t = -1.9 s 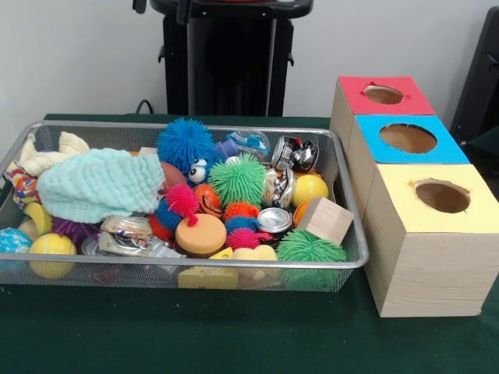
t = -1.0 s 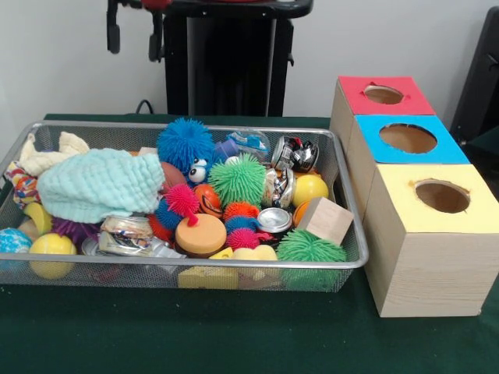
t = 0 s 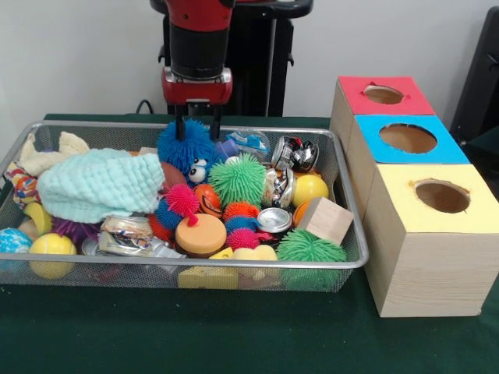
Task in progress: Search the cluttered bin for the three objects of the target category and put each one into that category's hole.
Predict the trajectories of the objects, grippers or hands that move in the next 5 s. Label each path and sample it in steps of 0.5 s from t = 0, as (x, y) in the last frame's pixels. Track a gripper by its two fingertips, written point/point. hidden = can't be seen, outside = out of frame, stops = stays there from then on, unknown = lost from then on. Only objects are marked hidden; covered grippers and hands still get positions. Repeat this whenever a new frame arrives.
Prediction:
mint green cloth: (100, 185) (100, 185) (99, 185) (97, 187) (96, 189) (92, 194) (83, 197) (73, 204) (71, 213) (71, 215) (75, 211)
gripper: (208, 138)/(183, 139) (206, 145)/(182, 146) (191, 158)/(166, 155) (168, 169)/(140, 165) (155, 179)/(130, 172) (130, 192)/(104, 183) (95, 198)/(67, 187) (74, 209)/(44, 197) (67, 222)/(37, 210) (64, 228)/(52, 223) (69, 220)/(69, 220)

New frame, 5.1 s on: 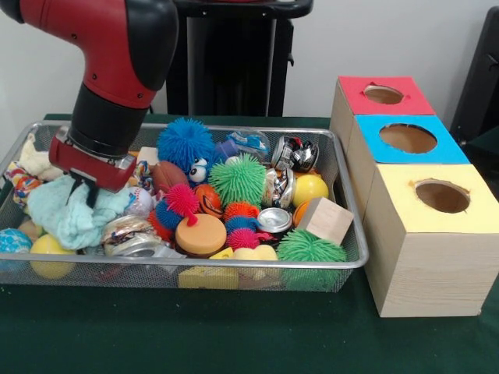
mint green cloth: (76, 210) (95, 182) (147, 141) (198, 141) (221, 143) (232, 141) (251, 143) (260, 145) (267, 143) (280, 134) (278, 144)
gripper: (70, 219)/(70, 219) (93, 187)/(93, 187) (144, 140)/(144, 140) (200, 137)/(200, 137) (234, 144)/(234, 144) (248, 150)/(248, 150) (278, 151)/(278, 151) (280, 163)/(266, 156) (296, 162)/(275, 154) (315, 115)/(293, 106) (311, 51)/(287, 41)

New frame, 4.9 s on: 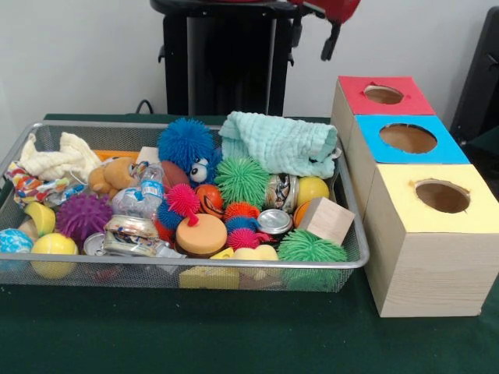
gripper: (317, 55)/(293, 46) (272, 62)/(246, 51) (189, 98)/(167, 86) (165, 131)/(143, 119) (155, 147)/(132, 136) (140, 158)/(116, 147) (116, 177)/(92, 167) (105, 187)/(81, 177) (91, 196)/(65, 186) (89, 202)/(60, 190) (84, 191)/(54, 178)

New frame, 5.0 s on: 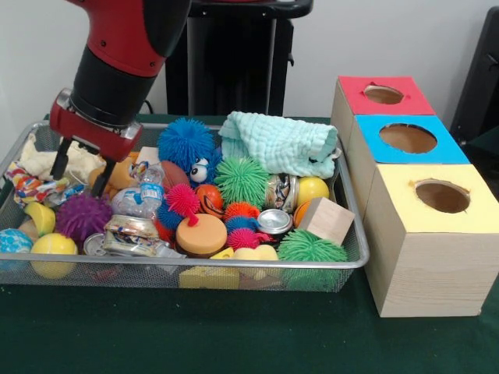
crumpled multicolored wrapper: (30, 185) (30, 185) (30, 185) (30, 186) (29, 187) (32, 189) (31, 194) (26, 193) (29, 189) (32, 178) (39, 158)
gripper: (86, 192)/(56, 180) (59, 177)/(29, 162) (51, 177)/(22, 163) (49, 183)/(23, 170) (51, 185)/(27, 173) (50, 185)/(26, 173) (47, 196)/(22, 184) (37, 202)/(11, 190) (30, 187)/(30, 187) (31, 183)/(31, 183) (39, 152)/(39, 152)

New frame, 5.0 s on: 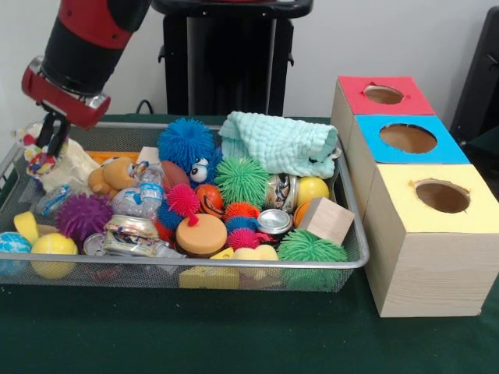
crumpled multicolored wrapper: (41, 154) (65, 132) (123, 127) (210, 127) (285, 123) (317, 119) (357, 111) (385, 110) (394, 118) (415, 138) (456, 151)
cream cloth: (61, 159) (52, 165) stops
gripper: (41, 149)/(41, 149) (68, 123)/(68, 123) (131, 119)/(131, 119) (219, 122)/(219, 122) (301, 116)/(301, 116) (341, 108)/(341, 108) (377, 98)/(377, 98) (391, 100)/(391, 100) (402, 113)/(402, 113) (425, 136)/(425, 136) (479, 150)/(479, 150)

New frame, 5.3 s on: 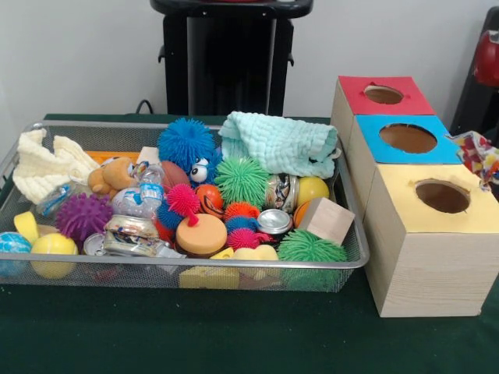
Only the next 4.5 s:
crumpled multicolored wrapper: (480, 159) (490, 141) (466, 167) (444, 187) (432, 192) (431, 189) (440, 187) (443, 190) (439, 198) hidden
gripper: outside outside (482, 164)/(482, 164) (453, 185)/(453, 185) (437, 189)/(437, 189) (440, 186)/(440, 186) (447, 182)/(447, 182) (452, 186)/(452, 186) (449, 206)/(449, 206) (417, 228)/(417, 228)

